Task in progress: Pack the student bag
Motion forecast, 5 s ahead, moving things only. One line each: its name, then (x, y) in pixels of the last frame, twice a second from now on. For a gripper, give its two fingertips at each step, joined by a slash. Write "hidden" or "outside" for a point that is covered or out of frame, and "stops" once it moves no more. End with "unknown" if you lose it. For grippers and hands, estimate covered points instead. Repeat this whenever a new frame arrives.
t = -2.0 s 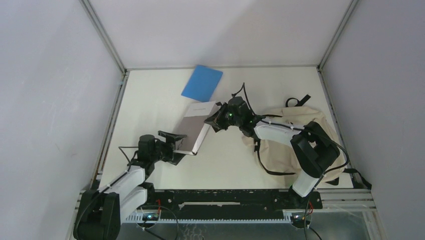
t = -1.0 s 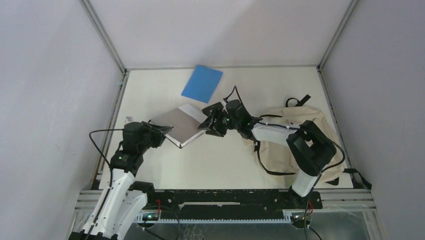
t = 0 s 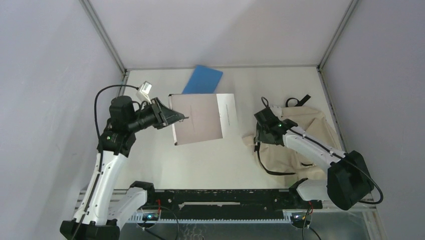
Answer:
grey and white book: (203, 118) (212, 126) (217, 131) (217, 131) (220, 132) (223, 132) (226, 132) (232, 133) (245, 137) (265, 142) hidden
beige backpack: (296, 145) (291, 144) (286, 145) (284, 146) (284, 146) (284, 146) (285, 146) (285, 146) (280, 146) stops
robot's left gripper: (182, 116)/(183, 115) (188, 122)/(190, 121) (197, 126)/(198, 125) (196, 127)/(198, 126) (199, 126)/(201, 125) (203, 127)/(205, 126) (204, 126)/(206, 125) (211, 125)/(213, 123) (226, 131)/(227, 130) (255, 132)/(256, 130) (270, 140)/(271, 139)
robot's right gripper: (260, 138)/(271, 140) (264, 135)/(264, 135) (261, 131)/(261, 131) (251, 137)/(261, 139) (247, 135)/(259, 136) (250, 138)/(250, 138) (264, 130)/(264, 130) (265, 130)/(265, 130) (262, 124)/(262, 124) (260, 124)/(260, 124) (255, 126)/(255, 126)

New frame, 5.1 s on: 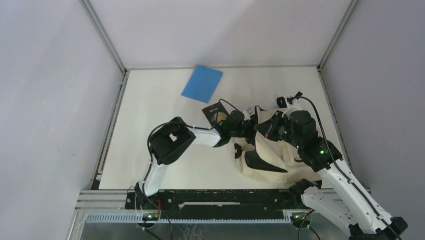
beige backpack: (281, 147) (278, 148) (278, 148) (278, 148) (278, 148) (275, 148) (274, 150) stops
robot's left gripper: (270, 142)/(273, 139) (257, 155)/(269, 150) (247, 149)/(260, 149) (235, 144)/(247, 145) (246, 139)/(246, 139) (235, 125)/(235, 125) (218, 126)/(229, 128) (189, 104)/(202, 102) (189, 95)/(201, 95) (172, 85)/(184, 81) (181, 89)/(189, 84)
robot's right gripper: (256, 127)/(256, 127) (256, 126)/(256, 126) (256, 125)/(256, 125) (257, 125)/(257, 125) (257, 126)/(257, 126) (267, 125)/(267, 125) (269, 127)/(269, 127) (268, 127)/(268, 127) (263, 132)/(263, 132) (238, 136)/(250, 138) (230, 94)/(240, 99)

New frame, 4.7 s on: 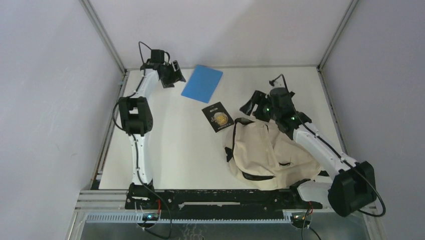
blue notebook: (202, 84) (202, 84) (202, 84) (202, 84) (202, 84) (202, 84) (202, 87) (197, 89) (183, 92) (182, 111) (198, 129)
robot's left gripper: (175, 86)/(185, 81) (187, 84)/(195, 79) (195, 89)/(205, 83) (189, 98)/(198, 92) (187, 99)/(196, 93) (174, 82)/(182, 73) (187, 86)/(193, 78) (183, 101)/(191, 94) (155, 97)/(165, 88) (143, 108)/(156, 101) (157, 115)/(171, 110)
robot's right gripper: (241, 109)/(252, 113) (217, 92)/(226, 97) (219, 103)/(227, 108) (220, 97)/(229, 103) (216, 81)/(223, 87) (213, 77)/(221, 84) (206, 78)/(211, 83) (203, 90)/(203, 90) (181, 86)/(181, 86) (188, 105)/(188, 105) (202, 126)/(202, 126)

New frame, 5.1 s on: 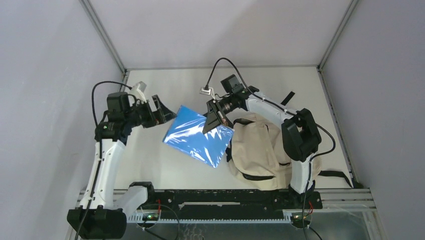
blue notebook: (199, 136) (204, 135) (199, 137) (179, 128) (183, 126) (196, 123) (220, 130) (245, 148) (256, 146) (262, 144) (262, 145)
robot's left gripper: (162, 119)/(176, 115) (182, 134)/(186, 133) (182, 136)/(184, 136) (165, 131)/(168, 130) (168, 129)/(169, 128) (179, 127)/(181, 126) (201, 130)/(202, 129) (228, 146)/(230, 145) (242, 137)/(244, 136) (245, 151)/(257, 145) (236, 148)/(253, 146)
robot's right gripper: (204, 131)/(204, 131) (206, 129)/(206, 129) (207, 140)/(210, 138) (221, 125)/(239, 120) (230, 136)/(233, 135) (249, 123)/(249, 123) (257, 120)/(257, 120) (256, 120)/(256, 120) (252, 120)/(252, 120) stops

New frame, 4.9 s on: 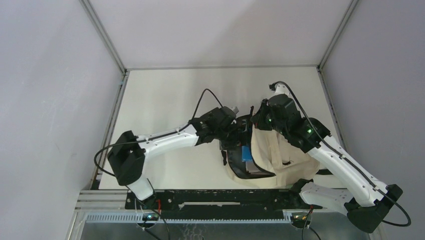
small black book with gold circle: (217, 123) (217, 123) (217, 123) (217, 123) (217, 123) (215, 125) (201, 140) (201, 141) (201, 141) (197, 135) (198, 135)
robot's left gripper: (237, 149)/(254, 146) (207, 126)/(223, 123) (200, 133)/(217, 129) (180, 128)/(195, 120) (156, 130)/(171, 120) (151, 135)/(167, 124) (143, 138)/(160, 127) (162, 136)/(176, 127) (173, 130)/(185, 120) (183, 130)/(194, 120) (182, 137)/(193, 126)
robot's right gripper: (253, 118)/(253, 118) (261, 130)/(261, 130) (269, 138)/(277, 141) (230, 108)/(248, 108) (209, 97)/(225, 99) (206, 111)/(221, 113) (173, 134)/(188, 133) (199, 135)/(216, 134) (194, 152)/(211, 152) (195, 134)/(211, 136) (199, 130)/(213, 134)

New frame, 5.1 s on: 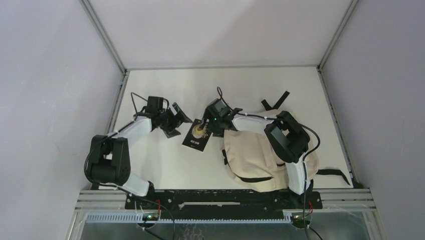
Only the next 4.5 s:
small black book with gold circle: (198, 135) (198, 136) (197, 137) (197, 138) (199, 132) (197, 130) (193, 128) (189, 126) (186, 123) (193, 131)
robot's left gripper: (181, 133)/(192, 122) (186, 131)/(196, 120) (187, 130)/(197, 119) (178, 129)/(189, 118) (183, 153)/(191, 140) (187, 143)/(191, 129) (187, 139)/(189, 130) (187, 134)/(187, 134) (177, 123)/(177, 123) (183, 131)/(183, 131)
robot's right gripper: (200, 129)/(213, 135) (196, 127)/(206, 135) (198, 132)/(201, 135) (202, 134)/(205, 136) (202, 125)/(205, 127) (199, 126)/(202, 128) (196, 124)/(199, 126) (196, 126)/(202, 131) (207, 121)/(220, 125) (229, 136)/(245, 134)

